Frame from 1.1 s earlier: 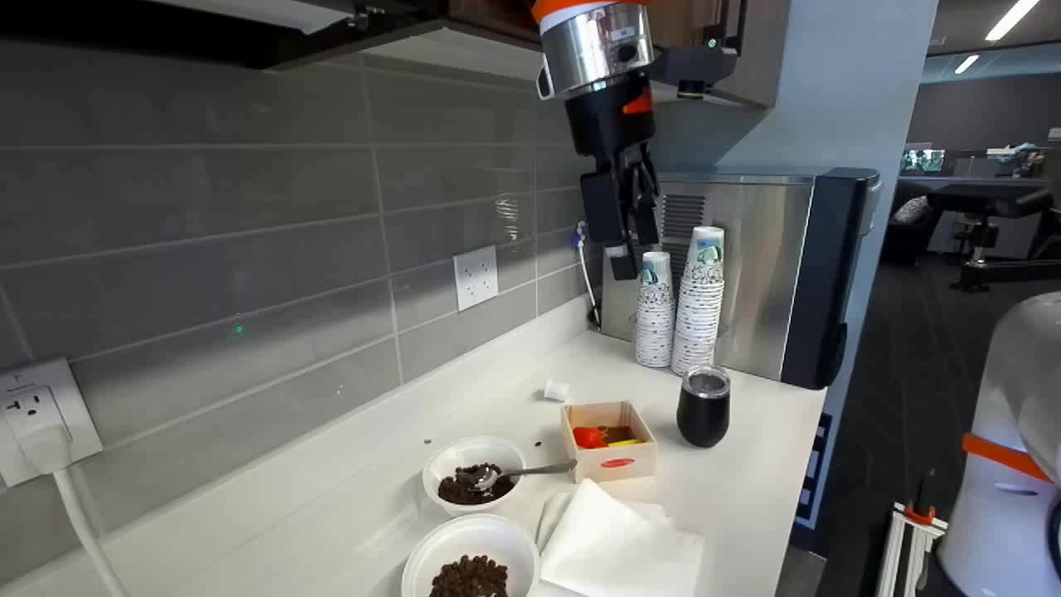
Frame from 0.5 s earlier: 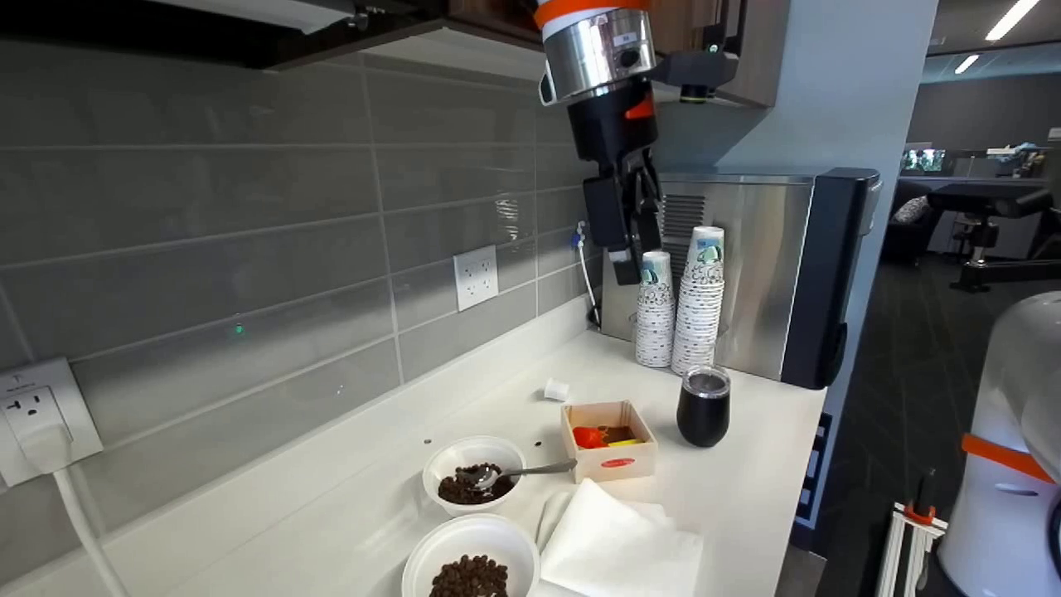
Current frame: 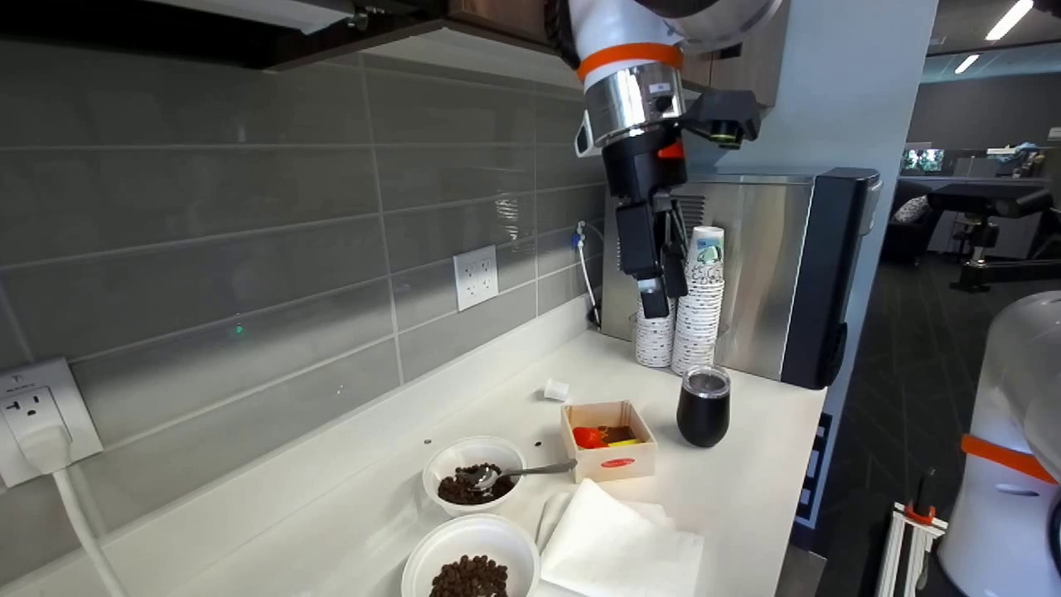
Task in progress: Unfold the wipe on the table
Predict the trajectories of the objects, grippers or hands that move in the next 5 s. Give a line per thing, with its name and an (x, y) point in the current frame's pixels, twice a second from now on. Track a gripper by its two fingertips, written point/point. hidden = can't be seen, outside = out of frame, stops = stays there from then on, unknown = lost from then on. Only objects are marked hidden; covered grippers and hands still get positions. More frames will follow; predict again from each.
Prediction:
white paper wipe: (618, 547) (618, 547) (618, 547) (618, 547) (618, 547) (618, 547) (617, 552) (616, 558) (617, 565) (628, 574) (636, 582)
gripper: (677, 300)/(658, 318) (672, 372)/(647, 382) (651, 412)/(628, 430) (633, 458)/(617, 478) (631, 488)/(617, 511) (627, 495)/(612, 521) (614, 494)/(596, 519) (600, 503)/(581, 528) (593, 516)/(575, 537) (610, 528)/(593, 539) (612, 543)/(603, 547)

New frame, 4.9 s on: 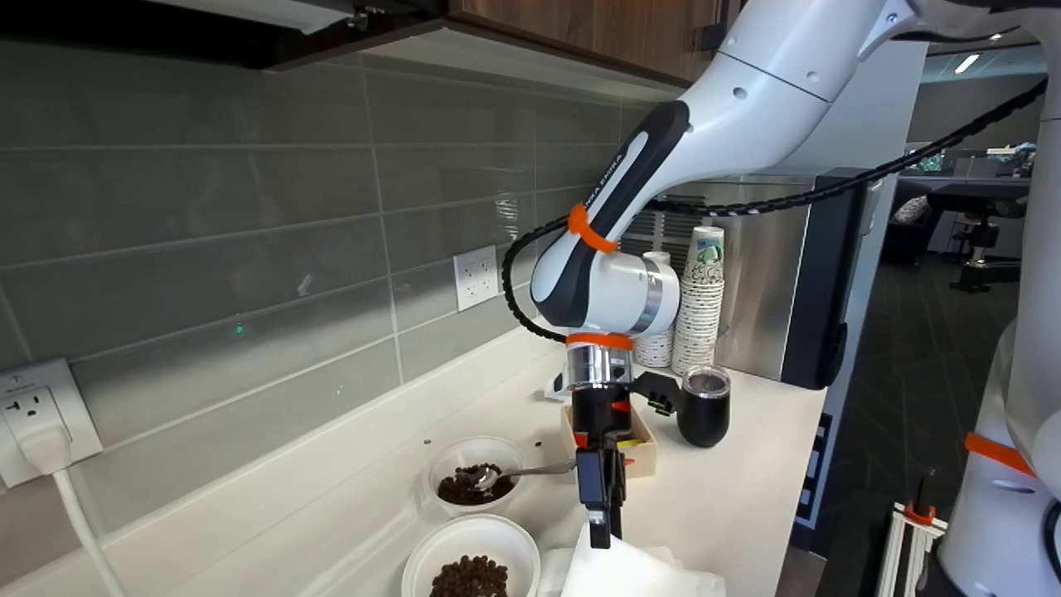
white paper wipe: (635, 582) (638, 584) (636, 574) (630, 550) (635, 504) (643, 501) (662, 522) (682, 544) (683, 572) (672, 575) (663, 565)
gripper: (613, 541)/(601, 547) (605, 540)/(604, 540) (602, 529)/(602, 529) (602, 483)/(602, 483) (602, 446)/(602, 447) (608, 440)/(608, 441) (631, 471)/(631, 471) (646, 507)/(646, 508) (660, 544)/(660, 545) (647, 557)/(652, 590) (602, 512)/(601, 589)

